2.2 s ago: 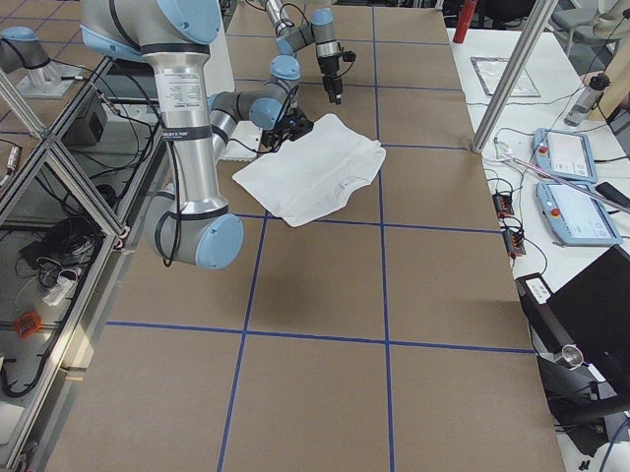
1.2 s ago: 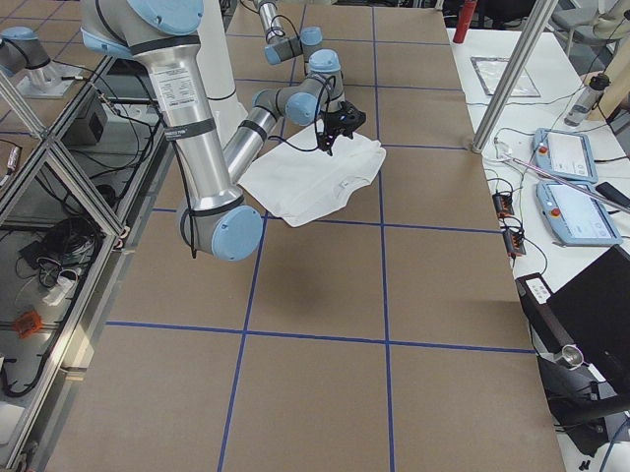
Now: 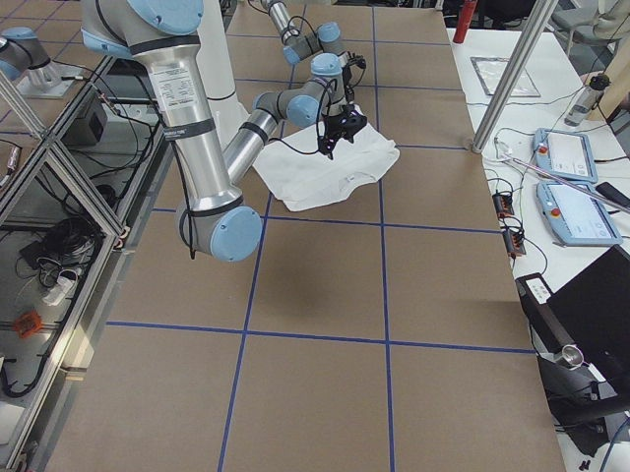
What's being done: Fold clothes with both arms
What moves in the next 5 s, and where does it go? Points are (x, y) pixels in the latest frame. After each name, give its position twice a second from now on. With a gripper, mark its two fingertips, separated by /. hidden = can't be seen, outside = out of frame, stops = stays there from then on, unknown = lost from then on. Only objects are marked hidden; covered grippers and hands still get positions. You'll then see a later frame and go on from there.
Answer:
white shirt: (327, 160) (355, 150) (374, 143) stops
robot's left gripper: (354, 109)/(354, 110) (406, 106)/(406, 107) (430, 106)/(430, 106) (410, 93)/(414, 95) (382, 73)/(386, 75) (377, 71)/(381, 73) (376, 71)/(379, 73) (375, 70)/(379, 73) (374, 68)/(378, 70) stops
robot's right gripper: (350, 144)/(332, 159) (351, 142)/(333, 157) (351, 140)/(333, 155) (339, 138)/(326, 154) (328, 139)/(326, 154) (322, 136)/(328, 149) (315, 137)/(323, 148) (312, 145)/(321, 155) (305, 161)/(315, 171) (305, 152)/(315, 162) (315, 139)/(325, 149)

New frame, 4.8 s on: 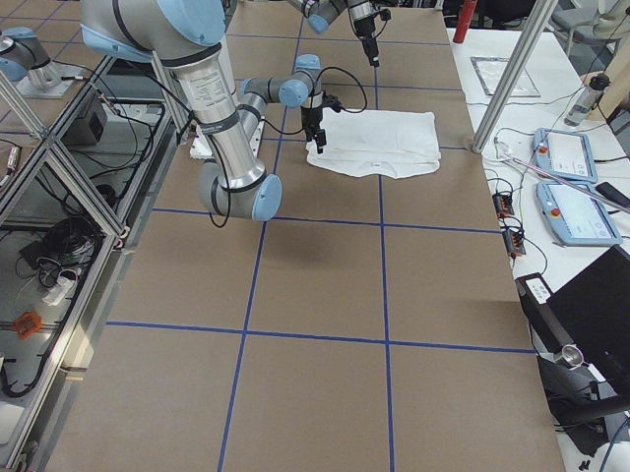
robot's right gripper: (312, 141)/(322, 152) (318, 140)/(325, 149) (315, 143)/(321, 150) (318, 146)/(318, 146) (313, 153)/(313, 153) (311, 158)/(311, 160) (304, 162)/(309, 171) (312, 151)/(321, 164) (335, 145)/(343, 157) (353, 148)/(361, 160) (360, 163)/(370, 174)

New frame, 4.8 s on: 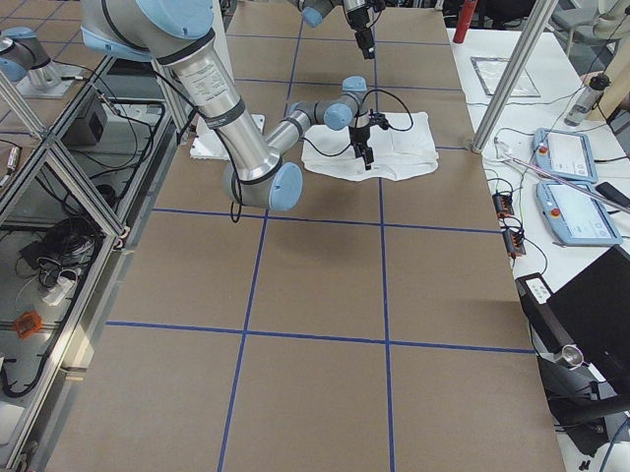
robot's right gripper: (358, 159)/(368, 170) (365, 160)/(375, 172) (364, 143)/(373, 155) (356, 148)/(364, 159) (358, 156)/(366, 167) (359, 163)/(369, 176) (346, 150)/(348, 166) (329, 143)/(317, 158) (316, 152)/(300, 164) (312, 157)/(297, 168) (315, 160)/(302, 169)

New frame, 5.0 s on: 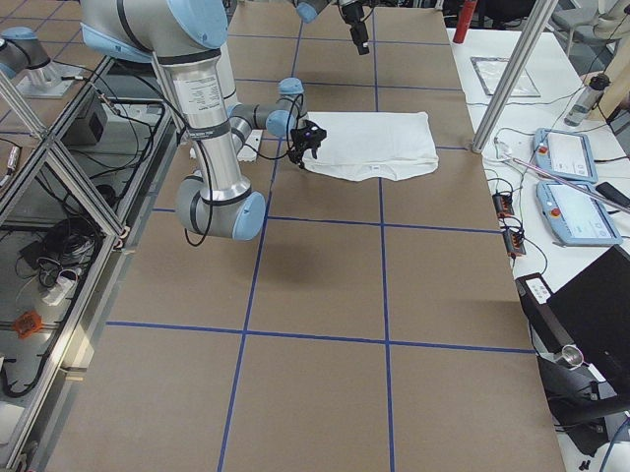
white shirt: (370, 146) (370, 146) (370, 146) (370, 146) (367, 147) (363, 148) (361, 148) (361, 148) (360, 148) stops
robot's left gripper: (363, 56)/(367, 56) (362, 56)/(367, 55) (362, 56)/(366, 55) (362, 56)/(366, 55) (355, 63)/(360, 62) (315, 96)/(323, 96) (297, 109)/(305, 113) (293, 113)/(300, 118) (294, 117)/(296, 119) (295, 117)/(295, 117) (283, 105)/(283, 105)
robot's right gripper: (315, 159)/(302, 168) (316, 160)/(304, 169) (316, 160)/(305, 168) (311, 164)/(310, 164) (309, 158)/(308, 158) (300, 156)/(299, 156) (298, 156)/(297, 157) (298, 156)/(297, 156) (298, 156)/(297, 156) (296, 156)/(295, 157) (286, 149)/(285, 150)

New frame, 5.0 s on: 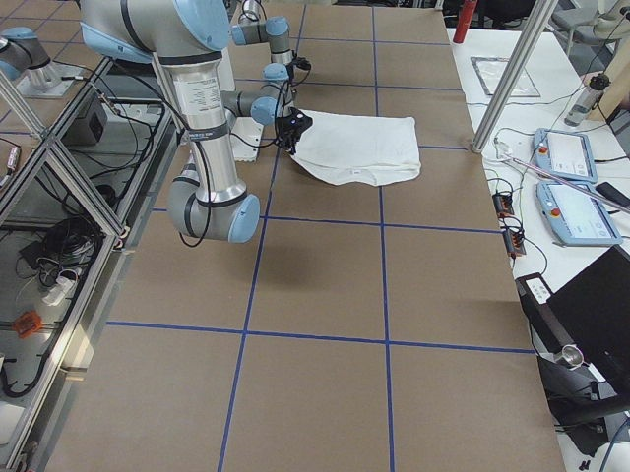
white shirt: (356, 148) (342, 144) (348, 145) (355, 146) (363, 147) stops
robot's left gripper: (284, 106)/(284, 106) (285, 91)/(285, 91) (324, 82)/(324, 82) (354, 87)/(354, 87) (371, 98)/(371, 98) (390, 93)/(396, 97) (389, 83)/(395, 89) (379, 61)/(378, 68) (380, 22)/(373, 31) outside/(363, 2) outside
robot's right gripper: (287, 150)/(286, 150) (283, 141)/(282, 141) (318, 136)/(317, 136) (355, 137)/(354, 137) (379, 148)/(379, 149) (407, 163)/(403, 171) (414, 173)/(407, 191) (408, 195)/(403, 217) (395, 243)/(393, 270) (369, 286)/(369, 318) (358, 292)/(360, 325)

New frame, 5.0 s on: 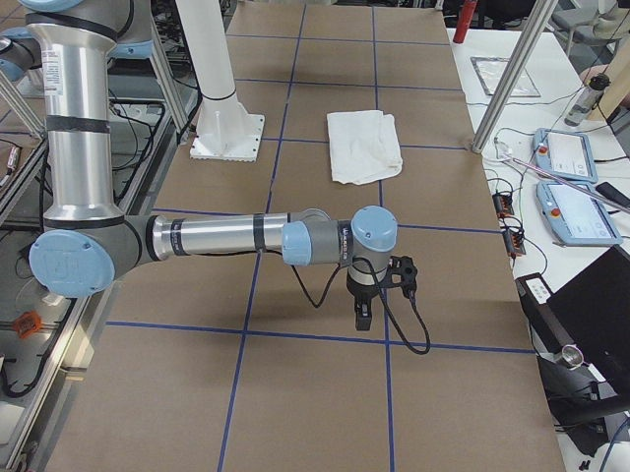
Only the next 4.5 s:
robot's right gripper: (358, 292)/(360, 326) (353, 284)/(355, 316) (353, 281)/(356, 313) (354, 272)/(357, 304) (354, 268)/(357, 299) (352, 269)/(355, 301) (348, 276)/(350, 308) stops

